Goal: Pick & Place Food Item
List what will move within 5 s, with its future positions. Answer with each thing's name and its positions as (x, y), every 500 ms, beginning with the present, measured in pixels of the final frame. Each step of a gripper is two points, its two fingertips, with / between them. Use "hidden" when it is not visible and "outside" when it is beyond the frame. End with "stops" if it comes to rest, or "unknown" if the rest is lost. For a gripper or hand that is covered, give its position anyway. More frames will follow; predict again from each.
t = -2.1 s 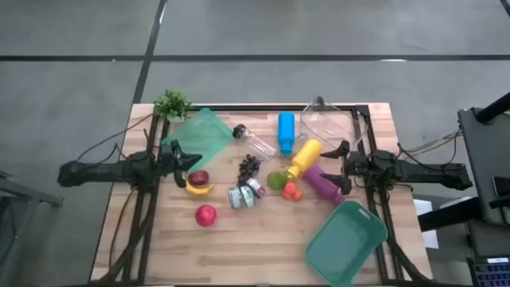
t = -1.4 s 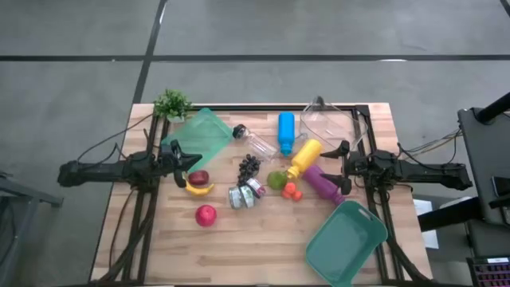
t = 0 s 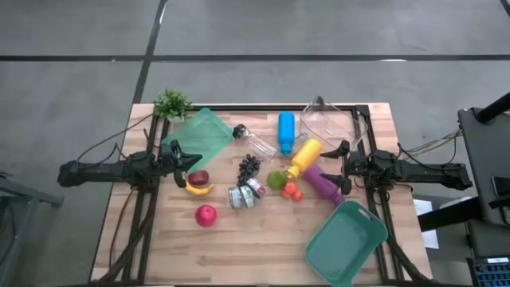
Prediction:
robot's right gripper: (320, 174)/(320, 156) (320, 174)/(320, 156) (320, 173)/(320, 156) (326, 167)/(323, 150) (328, 165)/(325, 148) (327, 167)/(322, 153) (325, 162)/(322, 151) (320, 160)/(320, 147) (312, 157)/(315, 142) (311, 156)/(314, 142) (311, 151)/(315, 138)

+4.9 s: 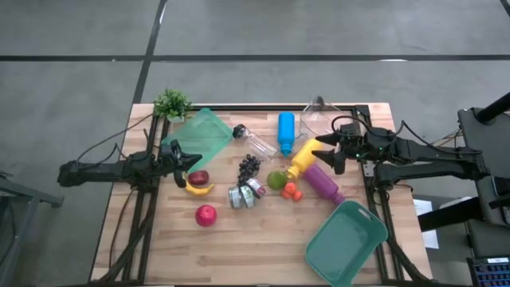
robot's right gripper: (311, 152)/(315, 139) (306, 148)/(311, 135) (292, 141)/(300, 128) (287, 135)/(297, 125) (284, 130)/(296, 119) (271, 130)/(281, 116) (251, 127)/(258, 112) (238, 130)/(247, 116) (237, 133)/(245, 120) stops

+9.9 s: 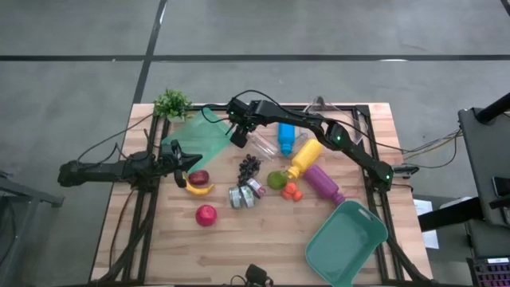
clear bottle with black cap: (257, 141) (257, 141) (259, 140) (259, 140) (259, 140) (254, 135) (250, 125) (250, 117) (246, 117) (242, 112) (251, 116)
robot's right gripper: (237, 137)/(246, 122) (240, 138)/(248, 123) (241, 137)/(248, 123) (242, 136)/(248, 123) (242, 136)/(249, 123) (239, 130)/(246, 118) (231, 114)/(240, 101) (229, 103)/(238, 89) (226, 104)/(237, 89) (241, 104)/(251, 91) (251, 115)/(261, 102)

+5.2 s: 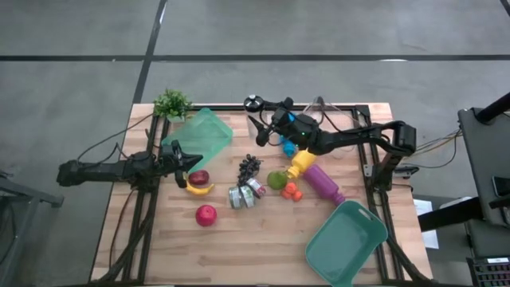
robot's right gripper: (249, 115)/(261, 101) (252, 110)/(264, 98) (249, 118)/(261, 105) (248, 121)/(259, 108) (246, 124)/(257, 110) (246, 124)/(256, 111) (245, 127)/(254, 112) (244, 129)/(254, 112) (244, 127)/(255, 111) (246, 132)/(256, 115) (247, 131)/(257, 115)

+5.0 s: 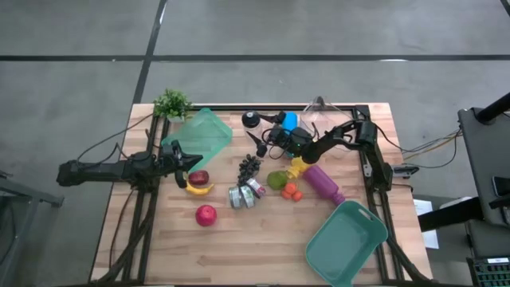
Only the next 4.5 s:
robot's right gripper: (247, 131)/(257, 115) (249, 126)/(260, 111) (250, 123)/(262, 108) (253, 115)/(266, 100) (256, 112)/(268, 96) (265, 110)/(276, 93) (249, 116)/(260, 100) (246, 119)/(258, 104) stops

